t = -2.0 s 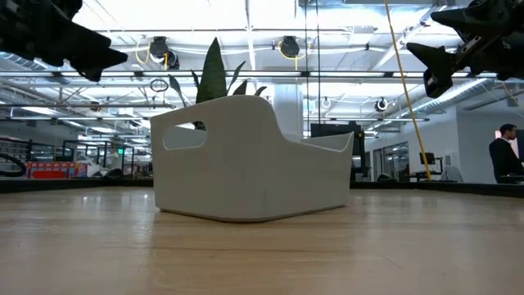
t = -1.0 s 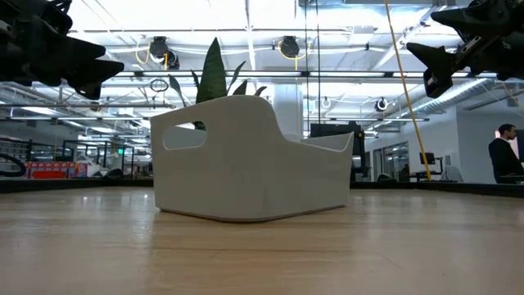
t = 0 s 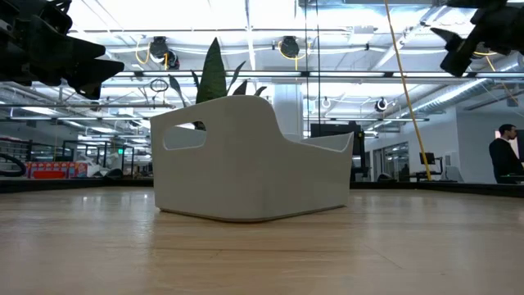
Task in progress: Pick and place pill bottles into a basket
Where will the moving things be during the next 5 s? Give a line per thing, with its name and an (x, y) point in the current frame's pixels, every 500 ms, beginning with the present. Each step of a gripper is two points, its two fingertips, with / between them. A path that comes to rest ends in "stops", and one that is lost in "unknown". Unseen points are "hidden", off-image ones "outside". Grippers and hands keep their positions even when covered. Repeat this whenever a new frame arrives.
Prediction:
robot's right gripper: (451, 20)/(436, 44) outside/(386, 12) outside outside outside outside outside outside outside outside outside

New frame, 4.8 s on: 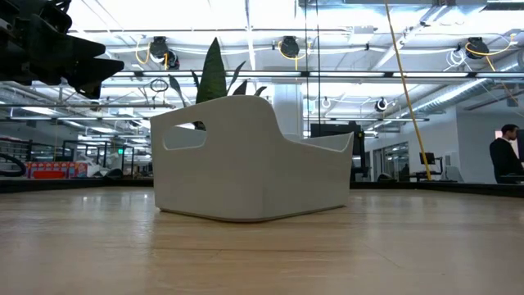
white pill bottle: hidden hidden hidden hidden hidden (302, 25) (315, 61) (324, 106) (319, 129) (320, 146) (319, 152)
robot's right gripper: outside outside outside outside outside outside/(313, 2) (313, 45)/(320, 65) (329, 101)/(334, 115) (322, 118)/(326, 130) (328, 144)/(331, 153) (323, 144)/(327, 154)

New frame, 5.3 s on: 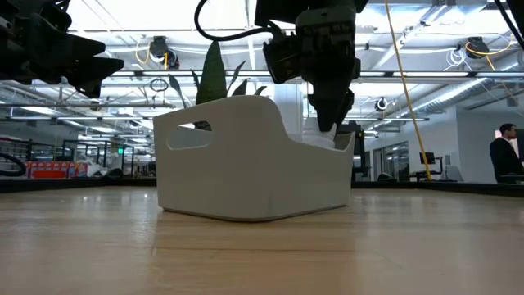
white pill bottle: (318, 151) (323, 159) (327, 166) hidden hidden hidden hidden hidden hidden hidden hidden
robot's left gripper: (123, 63)/(105, 48) (123, 63)/(105, 48) (123, 63)/(105, 48) (123, 63)/(105, 48) (123, 63)/(105, 48) (123, 63)/(105, 48) (123, 63)/(105, 48) (123, 63)/(105, 48) (124, 64)/(106, 50) (124, 65)/(106, 51) (123, 32)/(104, 5)
robot's right gripper: (322, 144)/(325, 153) (335, 159)/(336, 168) (330, 157)/(334, 170) (324, 132)/(330, 150) (322, 70)/(323, 74) (361, 74)/(361, 74) (396, 77)/(396, 77) (435, 66)/(435, 66) (446, 79)/(446, 79) (440, 85)/(440, 86) (437, 60)/(436, 61)

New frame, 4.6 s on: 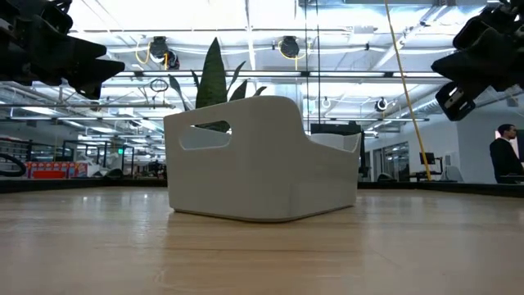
robot's left gripper: (124, 65)/(106, 51) (117, 7)/outside (116, 5)/outside (144, 5)/outside outside (249, 58)/(259, 43) (260, 102)/(273, 91) (255, 116)/(269, 109) (260, 139)/(275, 133) (247, 148)/(269, 142) (245, 153)/(265, 149)
robot's right gripper: (439, 77)/(438, 78) (437, 59)/(436, 60) stops

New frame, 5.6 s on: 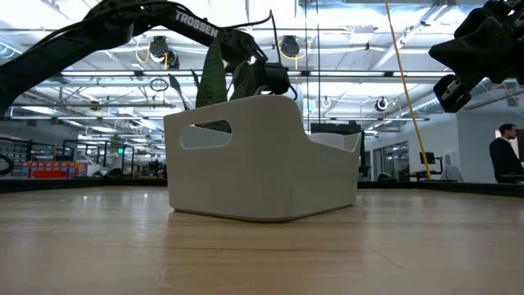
white pill bottle: hidden hidden hidden hidden hidden (268, 34) hidden hidden hidden hidden (253, 60)
robot's left gripper: (247, 160)/(267, 158) (250, 165)/(268, 162) (252, 165)/(264, 164) (254, 165)/(265, 163) (256, 127)/(267, 123) (260, 63)/(269, 53) outside outside outside outside (255, 60)/(267, 43)

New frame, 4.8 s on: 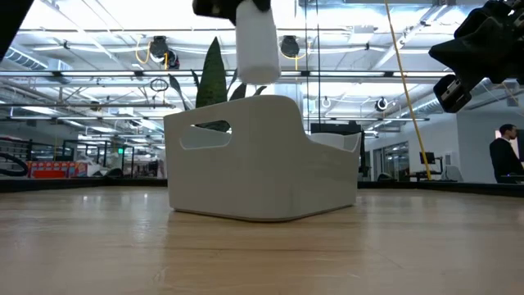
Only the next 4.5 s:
white pill bottle: (257, 41) (247, 89) (246, 113) hidden hidden hidden hidden hidden hidden hidden
robot's left gripper: (250, 35)/(263, 14) (246, 75)/(254, 62) (240, 98)/(246, 89) (242, 128)/(248, 121) (253, 146)/(260, 142) (252, 153)/(260, 148) (253, 145)/(263, 137) (233, 91)/(246, 75) outside outside

